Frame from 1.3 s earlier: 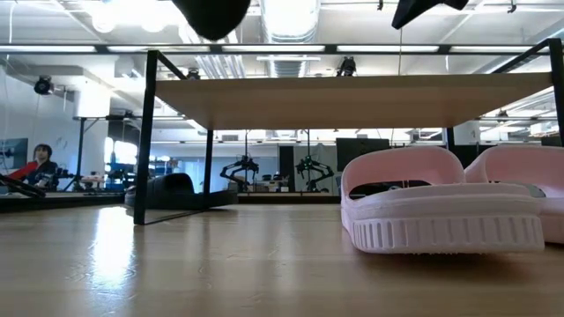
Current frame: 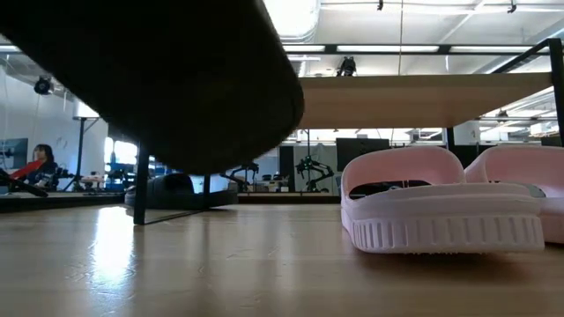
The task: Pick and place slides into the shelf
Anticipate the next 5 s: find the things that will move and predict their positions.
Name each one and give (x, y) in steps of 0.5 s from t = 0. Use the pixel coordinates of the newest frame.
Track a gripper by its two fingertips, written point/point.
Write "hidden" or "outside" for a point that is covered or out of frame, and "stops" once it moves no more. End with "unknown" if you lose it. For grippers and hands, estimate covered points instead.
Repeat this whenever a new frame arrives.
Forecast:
black slide sandal: (154, 66) (165, 114) (176, 162) (187, 210) (187, 210) (187, 210) (192, 210) (200, 210) stops
robot's left gripper: (149, 57)/(149, 57) (213, 119)/(213, 119) (225, 153)/(237, 162) (218, 116)/(238, 124) (166, 76)/(185, 69) (136, 119)/(136, 119) (165, 190)/(165, 190) (224, 186)/(224, 186) (198, 163)/(198, 163) outside (157, 23)/(157, 23)
robot's right gripper: outside outside outside outside outside outside (418, 7)/(418, 8) (418, 7)/(419, 7) (419, 7)/(419, 8) (426, 0)/(426, 1) (418, 7)/(418, 8)

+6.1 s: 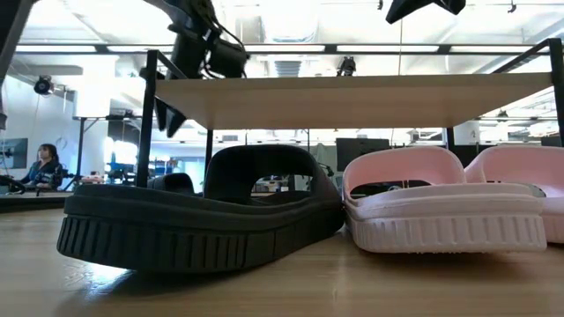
black slide sandal: (181, 193) (181, 193) (180, 192) (179, 192) (182, 163) (185, 127) (185, 80) (179, 23) hidden hidden (57, 80)
robot's left gripper: (163, 123)/(170, 129) (196, 146)/(205, 150) (189, 164)/(198, 169) (169, 170)/(176, 177) (173, 165)/(173, 166) (175, 132)/(175, 132) (201, 73)/(201, 73) (191, 1)/(191, 1) outside outside (86, 25)/(86, 25)
robot's right gripper: (388, 21)/(388, 22) (388, 22)/(389, 22) (394, 27)/(394, 27) (394, 27)/(395, 27) (394, 27)/(395, 27) (397, 29)/(397, 29) (396, 29)/(396, 29) (396, 30)/(396, 30) (397, 30)/(397, 30) (399, 32)/(399, 32) (404, 47)/(404, 47)

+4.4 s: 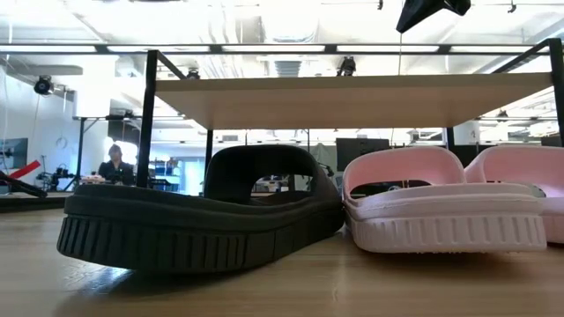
black slide sandal: (203, 210) (203, 210) (203, 210) (219, 211) (282, 213) (279, 213) (279, 213) (278, 215) (285, 216) stops
black slide sandal: hidden (56, 74) (61, 105) (67, 134) (81, 123) (84, 123) (93, 113) (94, 158) (93, 205) stops
pink slide sandal: (440, 203) (440, 203) (440, 203) (442, 203) (449, 203) (449, 203) (450, 203) (461, 203) stops
robot's left gripper: outside (82, 11)/(82, 11) (99, 79)/(99, 79) (142, 112)/(142, 112) (144, 110)/(144, 110) (149, 116)/(149, 116) (181, 117)/(181, 117) (179, 128)/(177, 128) (163, 137)/(148, 141) (101, 97)/(91, 80) (19, 143)/(18, 141)
robot's right gripper: (399, 31)/(399, 32) (403, 45)/(403, 45) (405, 47)/(405, 47) (407, 44)/(407, 44) (408, 42)/(408, 43) (408, 42)/(408, 42) (408, 43)/(408, 43) (408, 44)/(408, 44) (408, 44)/(408, 44) (408, 44)/(408, 44) (431, 42)/(431, 42)

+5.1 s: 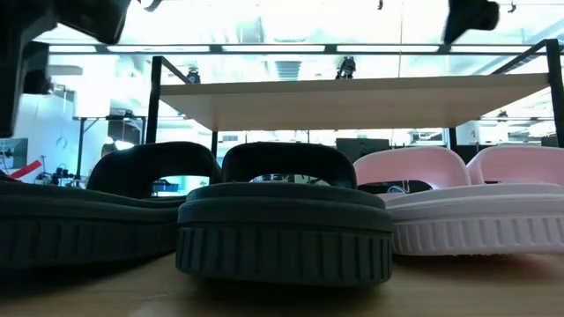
black slide sandal: (285, 216) (285, 216) (285, 216) (285, 216) (285, 216) (285, 216) (276, 215) (276, 215) (276, 215) (275, 221) (271, 217)
black slide sandal: (93, 207) (93, 207) (93, 207) (93, 207) (93, 207) (95, 206) (121, 209) (121, 204) (122, 201) (122, 201) (141, 199)
pink slide sandal: (464, 203) (464, 203) (464, 203) (464, 203) (464, 203) (464, 203) (461, 203) (461, 203) (461, 203) (461, 203) (442, 202)
robot's left gripper: (8, 136)/(8, 135) outside outside outside outside outside (29, 241)/(29, 241) (11, 224)/(11, 224) outside outside outside
robot's right gripper: (449, 43)/(449, 43) (506, 34)/(507, 35) outside outside outside outside outside outside (297, 108)/(298, 111) (286, 206)/(287, 207) (258, 235)/(258, 236)

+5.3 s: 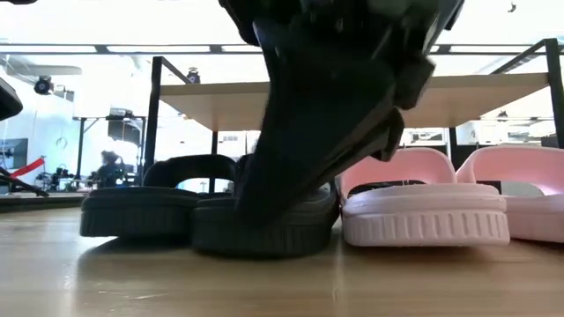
black slide sandal: (267, 207) (280, 200) stops
black slide sandal: (159, 198) (160, 198) (161, 198) (163, 202) (171, 200) (184, 196) (185, 196) (189, 196) (205, 195) stops
robot's left gripper: outside outside (99, 154)/(99, 154) (146, 201)/(146, 201) (169, 207)/(169, 207) (199, 172)/(199, 172) (128, 148)/(128, 148) (152, 213)/(152, 213) (165, 165)/(165, 165) (67, 87)/(67, 87) (41, 97)/(41, 97)
robot's right gripper: (248, 214)/(249, 215) (255, 176)/(255, 176) outside outside outside outside outside outside outside (500, 60)/(501, 61) (474, 217)/(476, 218)

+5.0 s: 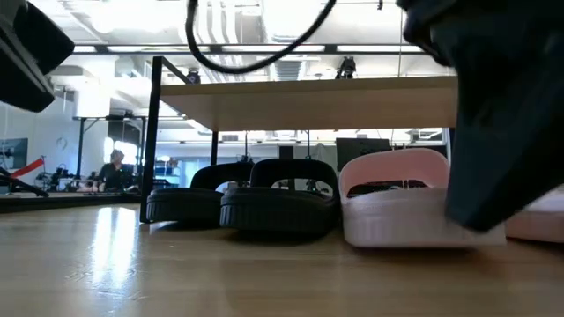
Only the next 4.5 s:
pink slide sandal: (420, 200) (383, 195) (383, 195) (383, 195) (385, 195) (387, 195) stops
robot's left gripper: (40, 100)/(40, 100) (39, 120)/(39, 120) (61, 130)/(61, 130) (66, 128)/(66, 128) (77, 128)/(77, 128) (86, 134)/(86, 134) stops
robot's right gripper: (466, 222)/(467, 223) (391, 208)/(392, 209) (327, 153)/(328, 154) (264, 176)/(265, 177) (277, 166)/(277, 166) (226, 221)/(227, 221) (259, 227)/(260, 227) (248, 167)/(248, 167) (366, 69)/(367, 69) (368, 187)/(369, 187)

